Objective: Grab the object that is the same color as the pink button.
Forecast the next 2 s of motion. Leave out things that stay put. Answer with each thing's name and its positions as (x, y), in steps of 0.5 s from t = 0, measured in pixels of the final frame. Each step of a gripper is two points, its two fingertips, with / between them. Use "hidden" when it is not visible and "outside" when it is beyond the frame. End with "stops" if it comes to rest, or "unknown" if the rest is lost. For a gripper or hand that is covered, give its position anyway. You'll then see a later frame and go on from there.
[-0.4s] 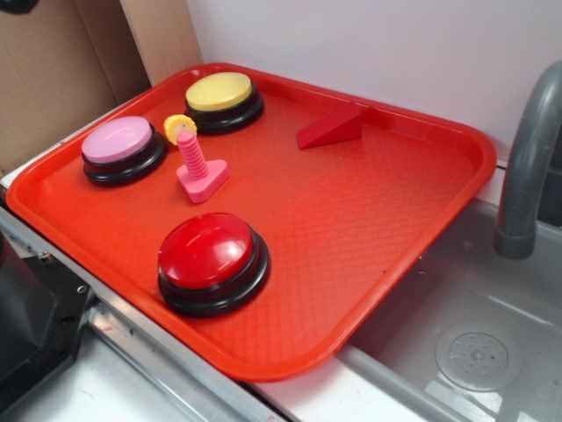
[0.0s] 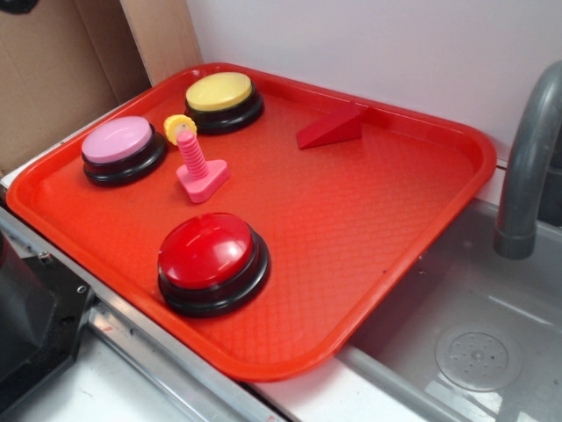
robot's right gripper: outside/(28, 11) (49, 34)/(116, 31) (106, 82)/(179, 76) (138, 129)/(207, 121) (160, 156)/(225, 145)

